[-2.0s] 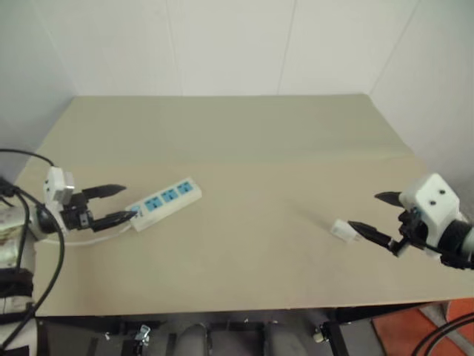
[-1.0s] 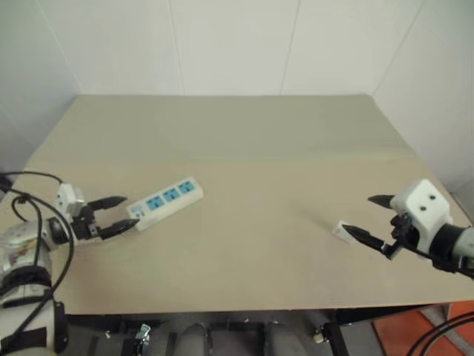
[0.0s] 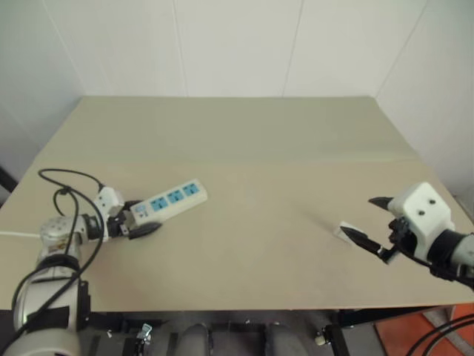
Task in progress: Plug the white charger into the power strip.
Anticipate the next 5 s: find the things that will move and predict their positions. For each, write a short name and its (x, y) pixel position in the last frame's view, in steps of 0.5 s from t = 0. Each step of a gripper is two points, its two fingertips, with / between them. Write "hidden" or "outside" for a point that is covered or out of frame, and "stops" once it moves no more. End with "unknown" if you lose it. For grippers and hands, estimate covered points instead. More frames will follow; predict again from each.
white power strip with blue sockets: (168, 204) (181, 208) (218, 217) (244, 223) stops
left gripper: (147, 201)/(162, 224) (158, 205)/(171, 227) (194, 209)/(203, 234) (226, 207)/(229, 235) (229, 205)/(230, 231) (220, 206)/(223, 231) (219, 209)/(223, 234) (218, 211)/(223, 236) (221, 211)/(224, 236) stops
right gripper: (368, 200)/(340, 226) (363, 200)/(335, 226) (359, 203)/(330, 227) (359, 208)/(328, 230) (359, 208)/(329, 230) (360, 208)/(329, 230) (361, 208)/(330, 229) (359, 208)/(328, 228) (361, 191)/(341, 218) (347, 210)/(333, 236) (352, 214)/(337, 237)

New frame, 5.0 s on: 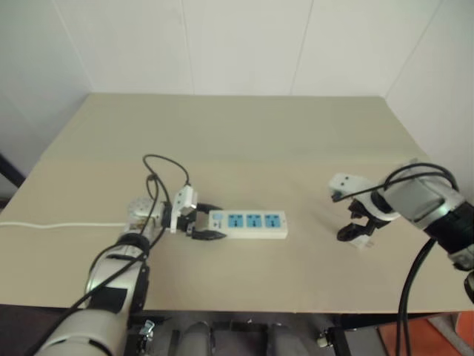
white charger: (357, 237) (357, 237) (322, 216) (287, 195) (255, 185) (237, 197) (236, 205) (236, 205) (233, 207) (234, 208) (235, 210)
right gripper: (352, 214)/(337, 237) (352, 221)/(338, 243) (317, 201)/(305, 219) (282, 181)/(273, 195) (251, 172)/(243, 182) (234, 184)/(227, 194) (232, 194)/(225, 205) (232, 194)/(225, 204) (229, 196)/(222, 206) (230, 198)/(224, 209) (230, 200)/(225, 213)

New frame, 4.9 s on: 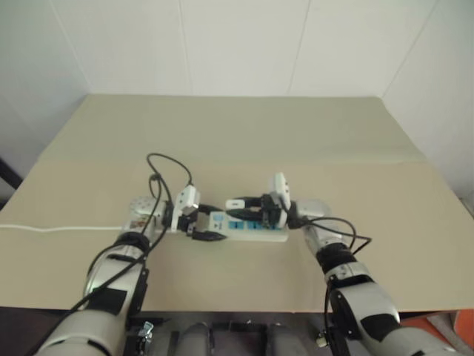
right gripper: (231, 200)/(225, 212) (228, 202)/(223, 216) (226, 202)/(221, 214) (231, 200)/(225, 216) (235, 198)/(230, 219) (238, 197)/(233, 220) (236, 200)/(231, 216) (234, 202)/(229, 215) (234, 205)/(229, 217) (230, 204)/(225, 219) (229, 200)/(225, 224)

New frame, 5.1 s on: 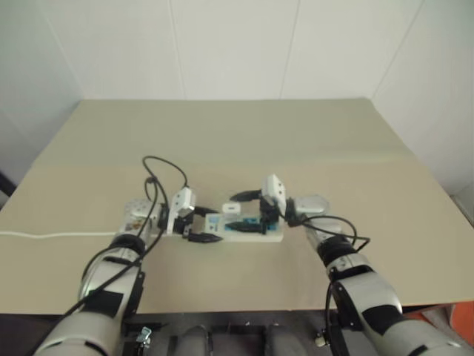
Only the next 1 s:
left gripper: (220, 213)/(224, 239) (224, 208)/(227, 237) (134, 196)/(135, 227)
right gripper: (229, 199)/(224, 225) (235, 199)/(230, 226) (341, 193)/(342, 228)

